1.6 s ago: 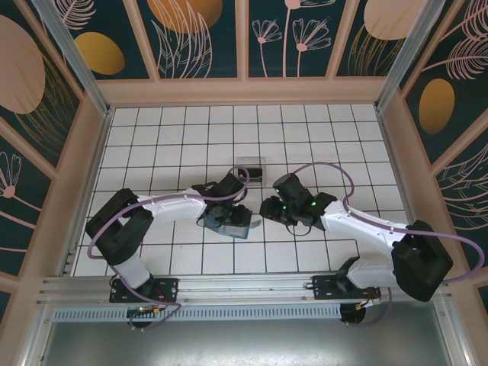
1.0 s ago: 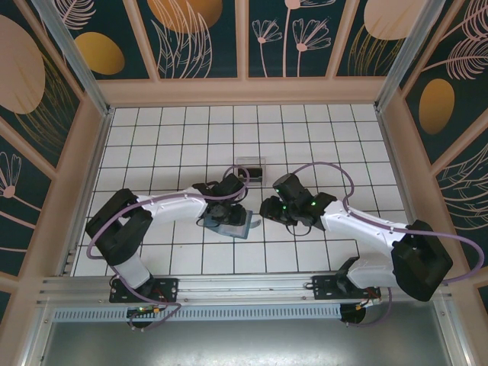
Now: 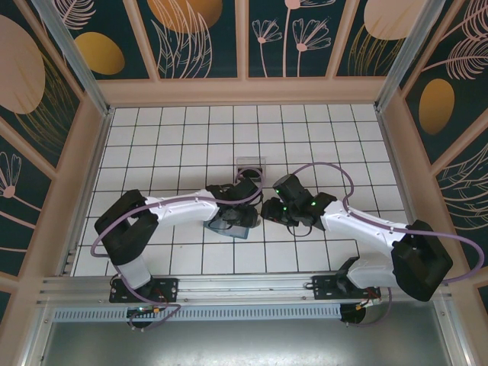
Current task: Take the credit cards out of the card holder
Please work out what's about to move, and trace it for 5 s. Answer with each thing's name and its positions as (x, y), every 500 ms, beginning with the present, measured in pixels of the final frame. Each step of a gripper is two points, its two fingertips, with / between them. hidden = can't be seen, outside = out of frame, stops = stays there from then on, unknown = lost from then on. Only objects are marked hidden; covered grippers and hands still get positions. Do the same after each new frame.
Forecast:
robot's left gripper: (246, 221)/(255, 222) (245, 224)/(254, 225) (236, 222)/(245, 223) (229, 219)/(239, 221) (222, 216)/(233, 218) (214, 213)/(225, 216) (202, 212)/(213, 214) (204, 219)/(213, 221) (214, 207)/(223, 208) (231, 206)/(238, 206) (231, 212)/(237, 211)
robot's right gripper: (263, 205)/(273, 208) (263, 205)/(273, 208) (263, 206)/(273, 209) (263, 206)/(273, 209) (262, 207)/(273, 210) (255, 212)/(264, 214) (254, 216)/(257, 217) (261, 207)/(262, 207) (261, 198)/(268, 199) (249, 195)/(257, 196) (248, 203)/(255, 204)

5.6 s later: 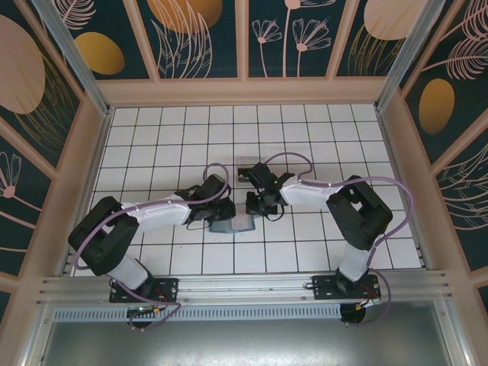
pale pink credit card: (239, 217) (238, 217) (235, 217) (233, 217) (233, 217) (233, 217) (234, 217) (235, 217) (234, 217) (228, 216) (221, 210)
robot's left gripper: (231, 214)/(235, 213) (230, 216)/(233, 215) (225, 215)/(228, 214) (224, 214)/(228, 212) (223, 215)/(228, 213) (225, 218)/(229, 216) (227, 217)/(230, 216) (228, 218)/(231, 216) (229, 217)/(229, 216) (221, 216)/(222, 216) (217, 207)/(217, 207)

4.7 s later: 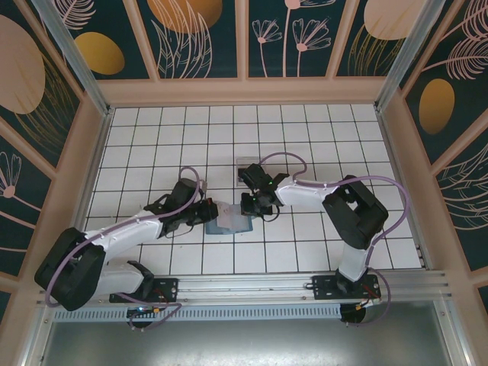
pale pink credit card: (223, 214) (218, 206) (218, 196) (233, 175) (247, 162) stops
robot's left gripper: (219, 212)/(219, 212) (217, 201)/(217, 201) (218, 192)/(219, 192) (233, 171)/(233, 172) (244, 160)/(244, 160) (252, 153)/(252, 153) (254, 155)/(254, 156) (254, 161)/(254, 161) (254, 161)/(254, 165) (254, 154)/(254, 161) (255, 155)/(256, 166)
robot's right gripper: (243, 206)/(246, 206) (245, 206)/(248, 206) (249, 195)/(252, 195) (266, 187)/(269, 188) (269, 188)/(272, 188) (274, 188)/(277, 189) stops

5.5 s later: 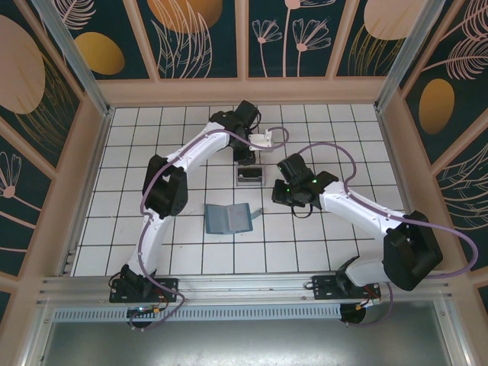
robot's left gripper: (253, 149)/(254, 161) (256, 153)/(258, 166) (255, 153)/(256, 165) (255, 146)/(257, 159) (256, 143)/(258, 156) (251, 146)/(256, 157) (245, 141)/(255, 147) (234, 159)/(244, 160) (231, 198)/(241, 199) (233, 225)/(242, 225) (236, 227)/(244, 227)
robot's right gripper: (276, 188)/(279, 189) (276, 188)/(279, 189) (276, 190)/(280, 191) (276, 190)/(279, 190) (275, 190)/(279, 191) (269, 191)/(275, 192) (259, 198)/(263, 199) (255, 209)/(255, 209) (253, 213)/(256, 214) (256, 209)/(260, 209) (256, 209)/(261, 210)

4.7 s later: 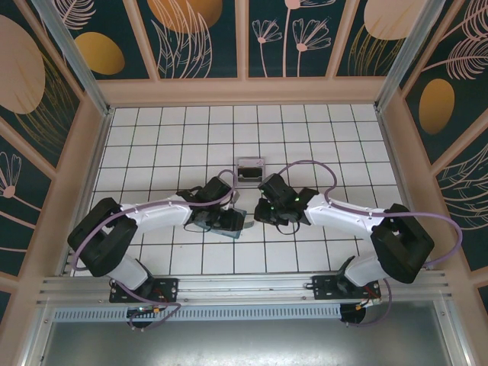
robot's left gripper: (235, 227)/(244, 227) (232, 224)/(242, 224) (226, 221)/(235, 223) (221, 220)/(233, 223) (216, 214)/(228, 217) (208, 211)/(219, 214) (200, 214)/(211, 218) (207, 220)/(218, 223) (212, 215)/(223, 218) (220, 203)/(231, 205) (228, 213)/(235, 213)
robot's right gripper: (256, 209)/(260, 209) (256, 209)/(261, 210) (256, 209)/(261, 210) (256, 209)/(263, 211) (252, 210)/(260, 212) (245, 213)/(252, 215) (251, 214)/(252, 214) (258, 204)/(259, 204) (258, 201)/(265, 202) (246, 191)/(253, 192) (242, 201)/(249, 202)

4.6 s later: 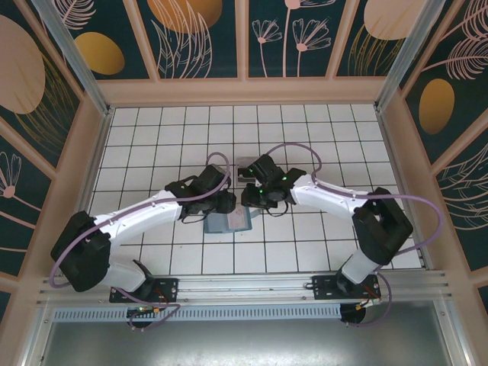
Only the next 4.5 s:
pale pink credit card: (236, 217) (236, 217) (235, 217) (233, 217) (230, 216) (227, 215) (227, 215) (228, 215) stops
robot's left gripper: (225, 203)/(235, 203) (227, 214)/(234, 214) (226, 217)/(232, 217) (223, 218)/(228, 217) (219, 216)/(224, 215) (221, 212)/(225, 211) (219, 214)/(224, 212) (223, 216)/(227, 214) stops
robot's right gripper: (243, 195)/(250, 196) (242, 202)/(249, 203) (242, 206)/(246, 206) stops

